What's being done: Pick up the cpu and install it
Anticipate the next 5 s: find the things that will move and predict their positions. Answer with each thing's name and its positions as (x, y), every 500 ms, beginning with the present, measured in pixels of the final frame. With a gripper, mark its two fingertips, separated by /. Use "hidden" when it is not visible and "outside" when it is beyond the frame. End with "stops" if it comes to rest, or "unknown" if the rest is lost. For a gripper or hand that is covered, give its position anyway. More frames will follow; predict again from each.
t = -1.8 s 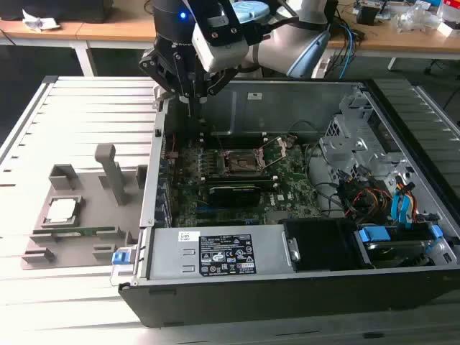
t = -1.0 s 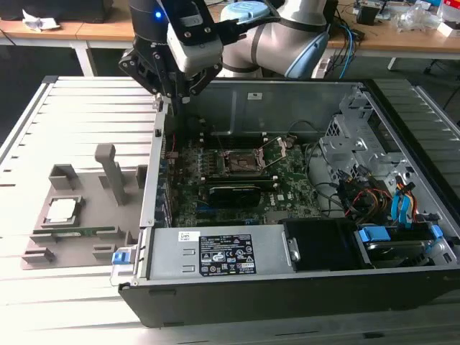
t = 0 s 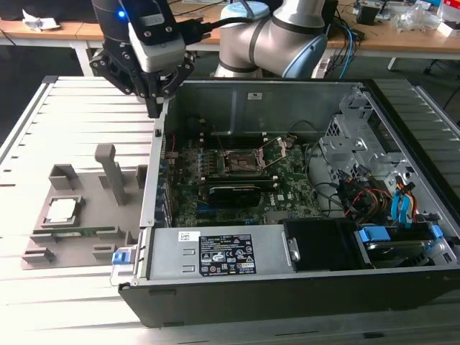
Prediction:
gripper: (161, 127)/(160, 127) (151, 127)/(151, 127) (141, 128)/(141, 128) (131, 128)/(131, 128) (117, 129)/(117, 129) (107, 129)/(107, 129) (101, 129)/(100, 129) (92, 130)/(92, 130) (83, 130)/(83, 130) (73, 131)/(73, 130) (66, 131)/(65, 131)

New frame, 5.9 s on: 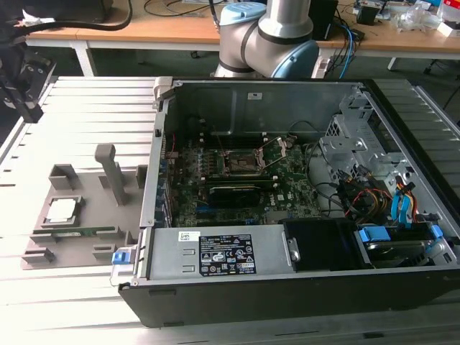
gripper: (48, 134)/(48, 134) (45, 135)/(44, 135) (44, 135)/(44, 135) (44, 135)/(43, 135) (49, 135)/(38, 135) (56, 135)/(30, 135) (57, 138)/(25, 138) (57, 137)/(25, 139) (59, 137)/(22, 139) (63, 135)/(17, 138) (63, 136)/(17, 139)

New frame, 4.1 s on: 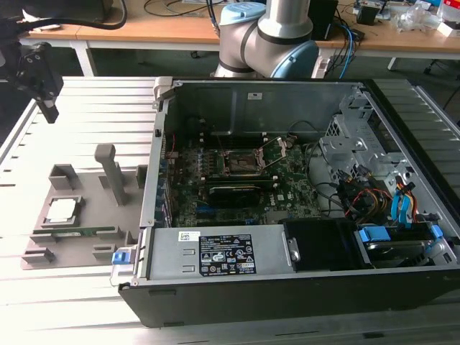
gripper: (61, 136)/(19, 139) (63, 135)/(17, 138) (64, 137)/(18, 140) (64, 138)/(19, 141) (66, 141)/(21, 144) (67, 143)/(22, 146) (68, 146)/(24, 149) (70, 149)/(26, 152) (71, 151)/(28, 154) (72, 153)/(29, 156) (73, 154)/(30, 157)

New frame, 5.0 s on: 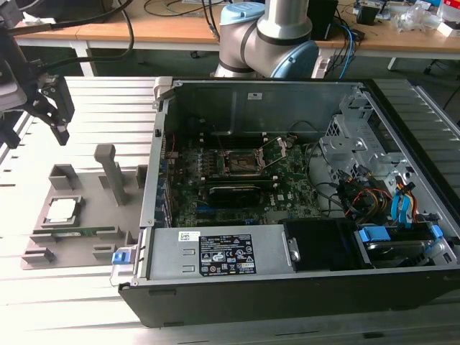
gripper: (73, 154)/(30, 157) (73, 156)/(31, 159) (74, 157)/(32, 160) (76, 160)/(34, 163) (77, 162)/(35, 165) (78, 164)/(37, 167) (79, 166)/(38, 169) (80, 167)/(39, 171) (81, 169)/(41, 173) (81, 171)/(42, 174) (83, 173)/(43, 176)

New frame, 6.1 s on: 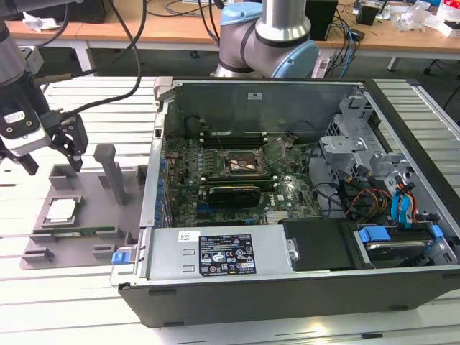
gripper: (85, 177)/(46, 181) (86, 179)/(48, 182) (87, 181)/(49, 184) (88, 182)/(50, 186) (89, 184)/(51, 187) (90, 187)/(53, 191) (92, 191)/(56, 194) (93, 192)/(57, 195) (94, 194)/(58, 197) (94, 196)/(59, 199) (95, 197)/(60, 200)

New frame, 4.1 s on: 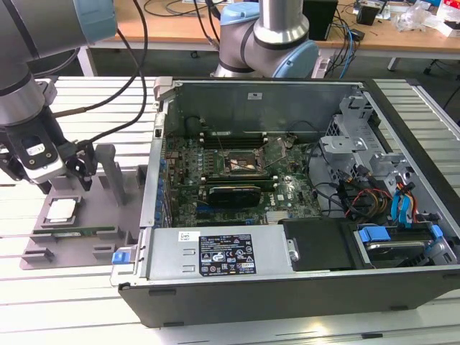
gripper: (94, 194)/(58, 197) (95, 196)/(59, 199) (95, 197)/(60, 200) (96, 198)/(61, 201) (94, 199)/(59, 203) (87, 207)/(52, 210) (89, 211)/(53, 215) (89, 213)/(54, 217) (89, 214)/(55, 218) (86, 215)/(59, 218) (86, 215)/(60, 218)

